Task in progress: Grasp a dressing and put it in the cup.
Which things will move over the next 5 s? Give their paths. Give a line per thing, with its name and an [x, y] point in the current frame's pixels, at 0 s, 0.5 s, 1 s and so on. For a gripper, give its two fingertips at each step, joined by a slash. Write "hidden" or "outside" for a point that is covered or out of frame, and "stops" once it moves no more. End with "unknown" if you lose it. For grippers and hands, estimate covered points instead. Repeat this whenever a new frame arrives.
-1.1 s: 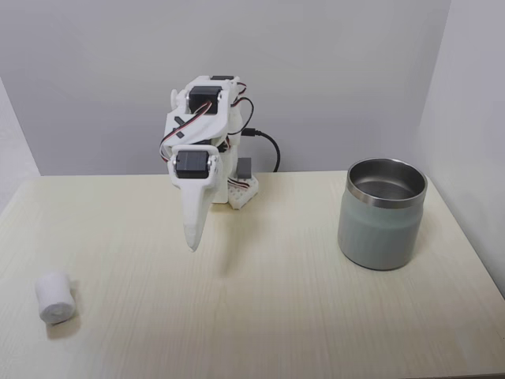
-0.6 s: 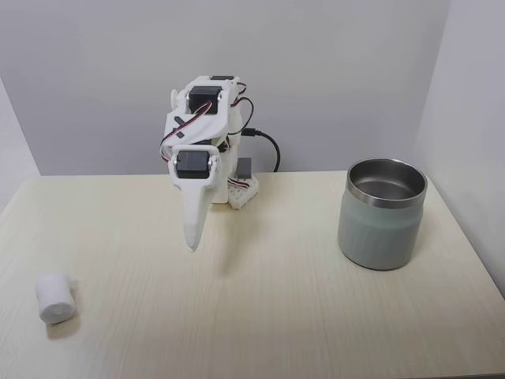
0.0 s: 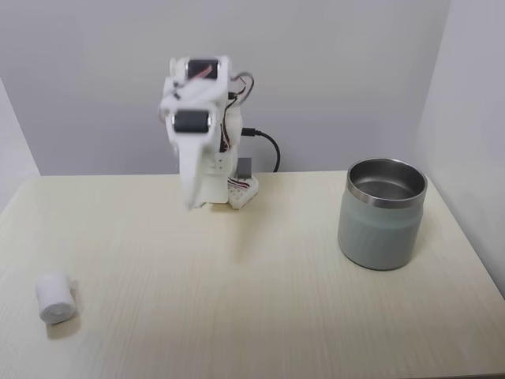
white gauze roll: [55, 298] [55, 298] [55, 298] [55, 298] [55, 298] [58, 294] [57, 253] [49, 192] [112, 154] [268, 107] [350, 114]
white robot gripper: [189, 210]/[191, 205] [143, 165]/[148, 161] [49, 219]/[93, 212] [18, 274]/[68, 260] [23, 303]/[68, 284] [39, 310]/[71, 290] [43, 265]/[68, 248] [33, 203]/[61, 189] [98, 171]/[120, 156] [272, 120]/[264, 112] [364, 122]/[340, 119]

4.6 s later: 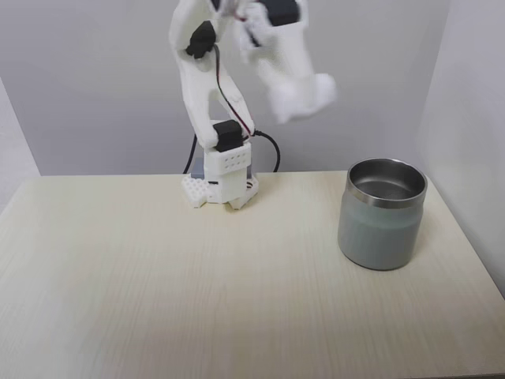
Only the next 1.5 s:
white gauze roll: [302, 97] [361, 118] [389, 143] [402, 159]
white robot gripper: [310, 109]/[296, 103] [378, 125]/[351, 124] [407, 148]/[379, 148] [419, 162]/[392, 163]

